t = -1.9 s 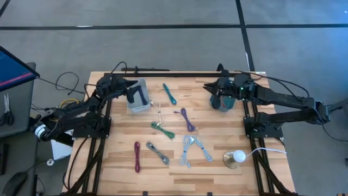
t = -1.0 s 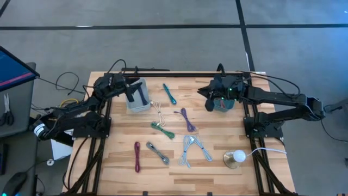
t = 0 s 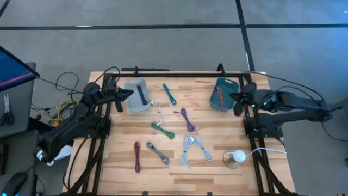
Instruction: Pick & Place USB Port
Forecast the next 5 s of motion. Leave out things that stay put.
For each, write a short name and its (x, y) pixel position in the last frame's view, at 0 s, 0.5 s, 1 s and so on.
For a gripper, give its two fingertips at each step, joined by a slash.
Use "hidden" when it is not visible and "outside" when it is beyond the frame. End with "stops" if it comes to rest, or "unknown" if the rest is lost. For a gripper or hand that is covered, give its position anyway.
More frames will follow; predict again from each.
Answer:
purple coiled cable: (186, 119) (186, 119) (186, 119) (186, 119) (186, 119) (186, 119) (185, 118) (184, 114) (200, 101) (220, 94) (227, 98)
robot's right gripper: (227, 96)/(227, 96) (212, 113)/(212, 113) (198, 121)/(198, 121) (192, 122)/(193, 120) (188, 126)/(193, 121) (189, 129)/(193, 124) (190, 127)/(191, 126) (187, 118)/(188, 117) (204, 101)/(206, 100) (226, 97)/(228, 97) (230, 103)/(232, 103)

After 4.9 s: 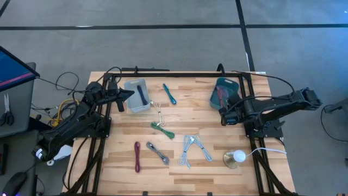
robot's left gripper: (134, 92)/(134, 92) (134, 92)/(134, 92) (134, 92)/(134, 92) (134, 92)/(134, 92) (134, 92)/(134, 92) (134, 92)/(134, 92) (134, 92)/(134, 92) (139, 94)/(139, 94) (151, 95)/(151, 95) (156, 95)/(156, 95) (161, 87)/(161, 94)
robot's right gripper: (231, 103)/(232, 102) (227, 100)/(228, 99) (225, 99)/(227, 99) (221, 101)/(226, 98) (208, 106)/(211, 103) (196, 108)/(198, 104) (182, 111)/(184, 107) (183, 107)/(185, 104) (196, 102)/(197, 99) (205, 103)/(205, 102) (213, 108)/(213, 108)

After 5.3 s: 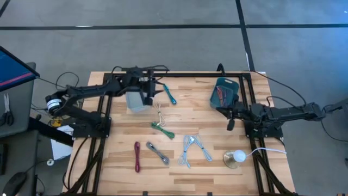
teal coiled cable: (170, 94) (170, 94) (170, 94) (170, 94) (170, 94) (170, 94) (170, 95) hidden (167, 74) (145, 76) (138, 87)
robot's left gripper: (164, 85)/(164, 90) (166, 92)/(165, 96) (172, 92)/(170, 96) (173, 98)/(171, 101) (173, 97)/(171, 102) (174, 100)/(172, 105) (173, 101)/(172, 103) (175, 91)/(175, 92) (168, 68)/(168, 69) (147, 71)/(148, 71) (142, 81)/(143, 81)

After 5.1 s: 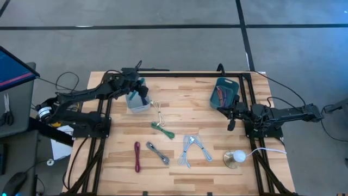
teal coiled cable: (136, 89) (134, 94) stops
robot's left gripper: (141, 82)/(142, 82) (138, 86)/(139, 86) (139, 82)/(142, 84) (152, 88)/(153, 92) (158, 100)/(158, 105) (157, 101)/(157, 105) (160, 111)/(160, 113) (161, 111)/(160, 113) (161, 109)/(160, 114) (160, 115)/(159, 119) (160, 115)/(159, 119)

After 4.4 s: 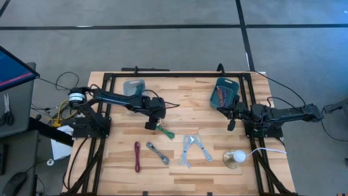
white coiled cable: (159, 113) (159, 113) (159, 114) (161, 113) (164, 113) (167, 105) (165, 93) (163, 89) stops
robot's left gripper: (160, 114)/(159, 119) (160, 115)/(159, 119) (161, 116)/(159, 119) (162, 116)/(160, 119) (162, 116)/(162, 116) (171, 106)/(171, 106) (165, 86)/(165, 86) stops
robot's right gripper: (217, 109)/(217, 109) (217, 109)/(217, 109) (217, 109)/(217, 109) (217, 109)/(217, 109) (217, 109)/(217, 109) (217, 108)/(217, 108) (218, 103)/(218, 103) (216, 101)/(216, 101) (207, 102)/(207, 102) (194, 101)/(194, 101) (178, 101)/(179, 97)

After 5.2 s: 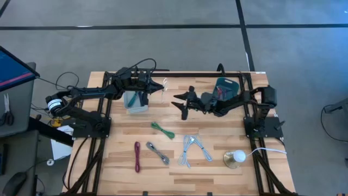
white coiled cable: (164, 90) (164, 90) (164, 90) (164, 90) (164, 90) (164, 90) (175, 88) (193, 85) (212, 85) (225, 89) (225, 92)
robot's left gripper: (164, 87)/(164, 87) (164, 87)/(164, 87) (164, 87)/(164, 87) (164, 87)/(164, 87) (164, 87)/(164, 87) (164, 87)/(164, 87) (162, 84)/(162, 87) (157, 84)/(157, 86) (153, 84)/(153, 86) stops
robot's right gripper: (171, 102)/(173, 96) (162, 98)/(164, 93) (162, 95)/(165, 90) (162, 93)/(164, 89) (160, 92)/(161, 90) (161, 91)/(161, 91) (161, 90)/(161, 90) (184, 84)/(184, 84) (212, 84)/(212, 84) (224, 93)/(224, 93) (225, 94)/(226, 94)

